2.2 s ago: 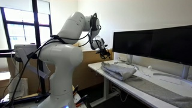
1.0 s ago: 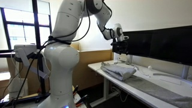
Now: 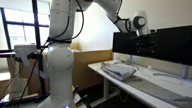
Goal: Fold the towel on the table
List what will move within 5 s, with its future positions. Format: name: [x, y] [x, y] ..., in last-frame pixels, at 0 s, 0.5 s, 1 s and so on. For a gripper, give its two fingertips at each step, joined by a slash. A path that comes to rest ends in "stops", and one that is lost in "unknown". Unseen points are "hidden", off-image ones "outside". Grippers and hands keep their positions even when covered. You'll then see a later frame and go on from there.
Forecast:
gripper: [151, 55]/[141, 55] [168, 56]/[154, 56] [168, 56]/[154, 56] [166, 63]/[152, 62] [183, 71]/[166, 68] outside/[185, 72] outside outside outside outside/[190, 87] outside/[182, 87]

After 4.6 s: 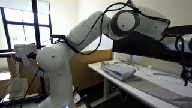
grey towel: [147, 85] [147, 85] [147, 85] [147, 85] [147, 85] [147, 85] [147, 85] [147, 85] [147, 84] [145, 84] [141, 82]
gripper: outside/[187, 87] outside/[183, 87] outside/[185, 91] outside/[182, 96] outside/[179, 98] outside/[180, 100] outside/[180, 102] outside/[184, 104] [188, 107]/[186, 105] [185, 103]/[183, 102] [173, 95]/[170, 94]

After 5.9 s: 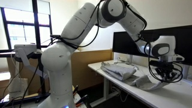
grey towel: [134, 78] [133, 77] [131, 76] [130, 75] [130, 76] [127, 74] [124, 71] [121, 69] [119, 69] [119, 70] [118, 71]
gripper: [165, 82]/[163, 81] [160, 74]/[158, 74] [146, 68]/[145, 67] [141, 66]/[139, 65] [140, 66]/[139, 66] [133, 63]/[132, 63] [124, 54]/[123, 54] [116, 51]/[115, 51] [112, 54]/[111, 54] [110, 60]/[109, 60] [108, 63]/[107, 64]

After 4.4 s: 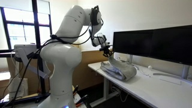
gripper: [110, 59]/[110, 59] [109, 63]/[108, 63] [107, 65]/[106, 65] [107, 65]/[106, 65] [108, 63]/[104, 65] [109, 60]/[103, 61] [111, 54]/[105, 55] [114, 49]/[108, 51] [116, 47]/[110, 49] [119, 47]/[112, 48] [120, 47]/[113, 48]

